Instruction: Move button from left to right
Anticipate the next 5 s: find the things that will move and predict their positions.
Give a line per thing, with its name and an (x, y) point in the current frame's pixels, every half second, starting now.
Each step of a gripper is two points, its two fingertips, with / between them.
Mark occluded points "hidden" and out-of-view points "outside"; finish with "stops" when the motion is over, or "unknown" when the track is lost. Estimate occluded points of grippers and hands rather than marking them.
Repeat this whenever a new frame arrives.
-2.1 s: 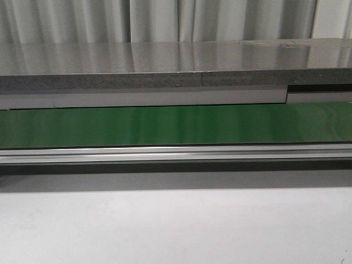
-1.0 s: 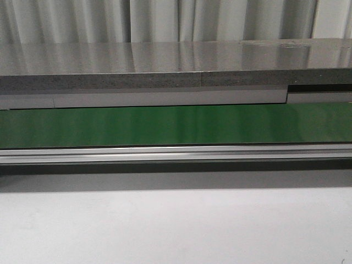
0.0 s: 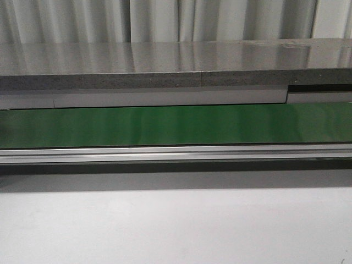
black push button with yellow cap: hidden (3, 113) (18, 116) (35, 118) (59, 118) (84, 117) (110, 117) (136, 116) (162, 116) (187, 115) (213, 115)
robot's right gripper: outside outside outside outside outside outside outside outside outside (351, 60)/outside (323, 60)/outside

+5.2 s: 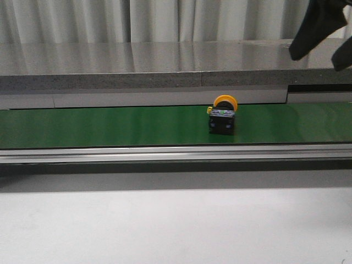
black push button with yellow cap: (223, 114) (249, 114) (276, 114) (297, 98) (341, 73) hidden hidden hidden hidden hidden hidden
robot's right gripper: (291, 59)/(325, 68) (261, 86)/(290, 90) (258, 110)/(286, 112) (262, 121)/(284, 122) (342, 69)/outside outside outside outside outside (350, 31)/outside outside

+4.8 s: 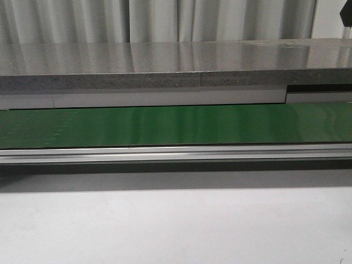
robot's right gripper: (338, 26)/outside outside outside outside outside outside outside stops

